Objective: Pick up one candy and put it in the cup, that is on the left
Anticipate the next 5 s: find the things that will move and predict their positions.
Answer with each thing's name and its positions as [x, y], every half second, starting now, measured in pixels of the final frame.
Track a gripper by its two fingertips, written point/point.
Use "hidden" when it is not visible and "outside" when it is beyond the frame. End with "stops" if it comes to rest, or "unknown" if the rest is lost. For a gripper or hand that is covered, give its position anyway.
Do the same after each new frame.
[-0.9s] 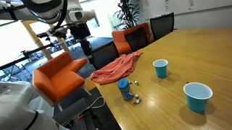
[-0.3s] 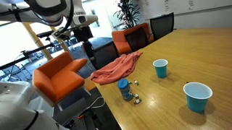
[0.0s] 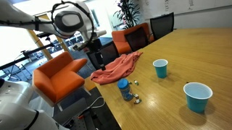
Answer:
green and white wrapped candy: hidden hidden hidden hidden hidden hidden hidden [133, 61] [148, 50] [157, 56] [162, 65]
gripper: [105, 69]/[103, 66] [113, 77]/[111, 72] [120, 83]/[117, 77] [123, 86]/[119, 80] [123, 87]/[120, 81] [124, 86]/[122, 83] [125, 83]/[124, 81] [132, 59]/[131, 57] [149, 52]/[148, 50] [158, 57]/[157, 55] [160, 59]/[158, 56]

